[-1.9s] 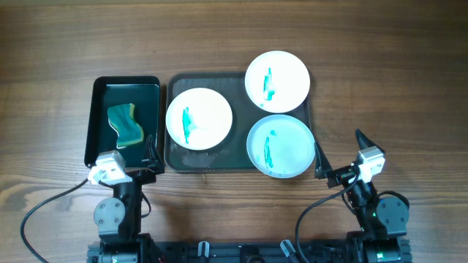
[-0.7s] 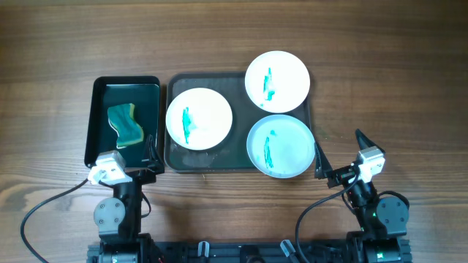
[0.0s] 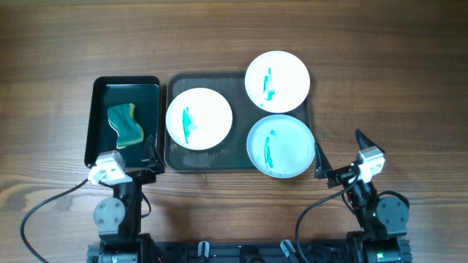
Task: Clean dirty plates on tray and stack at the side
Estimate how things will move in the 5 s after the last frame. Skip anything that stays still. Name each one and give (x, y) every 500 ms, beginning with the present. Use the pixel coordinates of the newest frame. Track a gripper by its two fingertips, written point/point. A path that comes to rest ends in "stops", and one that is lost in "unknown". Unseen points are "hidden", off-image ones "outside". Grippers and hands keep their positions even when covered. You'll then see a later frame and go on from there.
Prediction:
robot's left gripper: (111, 144)/(148, 137) (111, 144)/(148, 137) (111, 144)/(148, 137) (111, 144)/(147, 137) (103, 145)/(142, 137) (94, 134)/(135, 124) (123, 103)/(159, 91) (122, 102)/(158, 90) (117, 109)/(150, 97) (111, 111)/(145, 99) (112, 116)/(138, 107)
robot's right gripper: (317, 143)/(355, 131) (317, 143)/(355, 131) (317, 143)/(355, 131) (319, 142)/(357, 130) (321, 140)/(362, 128) (317, 126)/(356, 111) (296, 113)/(326, 104) (238, 99)/(259, 94) (227, 106)/(238, 105) (229, 114)/(236, 114) (232, 115)/(232, 115)

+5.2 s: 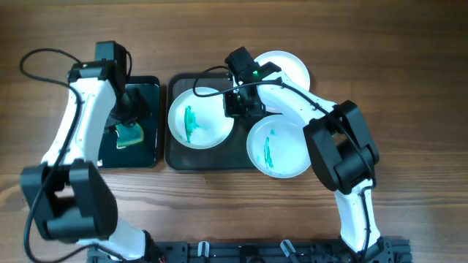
green and yellow sponge: (125, 125) (131, 125) (147, 115) (165, 111) (194, 122) (202, 118) (194, 118) (202, 116) (211, 114) (216, 112) (218, 109)
robot's left gripper: (118, 127)/(142, 118) (122, 131)/(137, 125) (129, 128)/(129, 128) (176, 106)/(176, 106) (189, 125)/(189, 125) (213, 116)/(213, 116) (184, 120)/(184, 120) (202, 114)/(202, 114) (221, 114)/(221, 114) (174, 123)/(174, 123) (222, 117)/(222, 117)

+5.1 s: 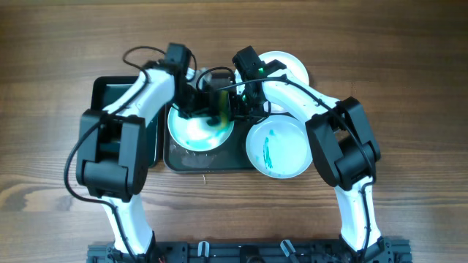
green and yellow sponge: (219, 109) (164, 66) (161, 68) (159, 69) (167, 70) (169, 70) (168, 69) (172, 75) (187, 101) (191, 120) (187, 112)
white plate: (200, 121) (214, 113) (223, 91) (233, 70) (215, 95) (208, 110) (208, 117) (211, 111) (209, 105) (205, 108) (205, 108)
robot's left gripper: (216, 113)/(216, 113) (162, 67)/(162, 67) (158, 70)/(158, 70) (158, 70)/(158, 70) (166, 70)/(166, 70) (167, 70)/(167, 70) (167, 70)/(167, 70) (167, 70)/(167, 70) (192, 104)/(192, 104) (186, 119)/(186, 119) (185, 115)/(186, 115)
robot's right gripper: (231, 120)/(232, 120) (245, 107)/(245, 107) (261, 85)/(261, 85) (259, 71)/(259, 71) (250, 88)/(250, 88) (225, 112)/(245, 111) (226, 103)/(232, 100) (249, 107)/(250, 108) (242, 108)/(242, 108) (236, 111)/(236, 111) (236, 115)/(236, 115)

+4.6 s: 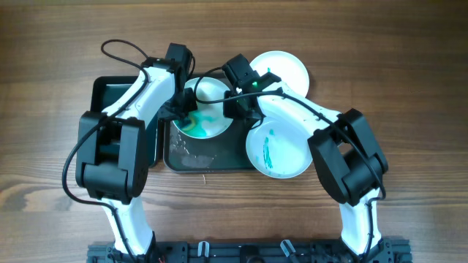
green and yellow sponge: (186, 118) (187, 111) (192, 112) (192, 105) (180, 82) (173, 75) (166, 69) (169, 72) (173, 73) stops
white plate: (203, 107) (205, 108) (207, 110) (208, 113) (211, 110) (219, 101) (227, 93) (291, 86) (356, 87) (352, 110) (351, 110)
robot's left gripper: (180, 117)/(180, 117) (194, 112)/(194, 112) (183, 109)/(183, 109) (204, 115)/(204, 115) (167, 66)/(167, 66) (164, 66)/(165, 66) (164, 66)/(165, 66) (170, 68)/(170, 68) stops
robot's right gripper: (235, 112)/(235, 112) (237, 114)/(238, 114) (238, 114)/(238, 114) (240, 114)/(240, 114) (242, 115)/(242, 115) (250, 98)/(250, 97) (244, 92)/(245, 92) (308, 72)/(308, 72) (397, 110)/(397, 110) (370, 128)/(376, 133) (331, 130)/(340, 133)

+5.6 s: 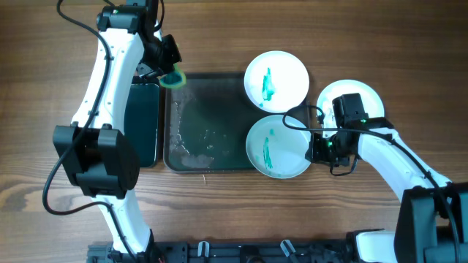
green and yellow sponge: (173, 75) (173, 75) (173, 76) (176, 84) (191, 118) (213, 138) (203, 135) (214, 123) (211, 129) (196, 126) (183, 107)
light blue plate: (279, 146) (258, 150) (215, 127) (213, 131) (212, 131) (213, 133) (212, 130) (212, 126) stops
robot's left gripper: (172, 69)/(172, 69) (172, 70)/(172, 70) (172, 70)/(172, 70) (172, 72)/(172, 72) (191, 107)/(191, 107) (207, 140)/(207, 140) (206, 139)/(206, 139) (217, 118)/(217, 118) (215, 128)/(215, 128) (197, 122)/(197, 122) (181, 89)/(181, 89)
robot's right gripper: (308, 157)/(314, 158) (286, 146)/(286, 146) (244, 136)/(249, 138) (239, 129)/(245, 129) (243, 130)/(243, 130) stops

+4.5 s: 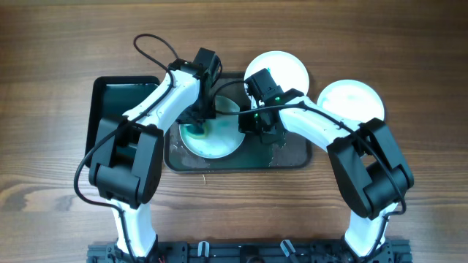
green and yellow sponge: (196, 126) (183, 107) (173, 85) stops
light blue plate: (212, 127) (215, 125) (231, 113) (243, 88) (245, 88) (319, 77) (349, 91) (350, 109) stops
white plate: (277, 82) (277, 82) (277, 82) (277, 82) (277, 82) (277, 82) (277, 82) (277, 82) (277, 82) (271, 86) (247, 110)
robot's left gripper: (197, 122)/(197, 122) (181, 89)/(181, 89) (172, 77)/(173, 77) stops
robot's right gripper: (244, 129)/(244, 129) (244, 129)/(244, 129) (265, 106)/(265, 105) (267, 91)/(267, 91) (265, 91)/(266, 91) (317, 85)/(317, 85) (383, 118)/(383, 118) (379, 123)/(384, 128) (299, 89)/(307, 92) (297, 105)/(303, 108) (269, 122)/(274, 123)

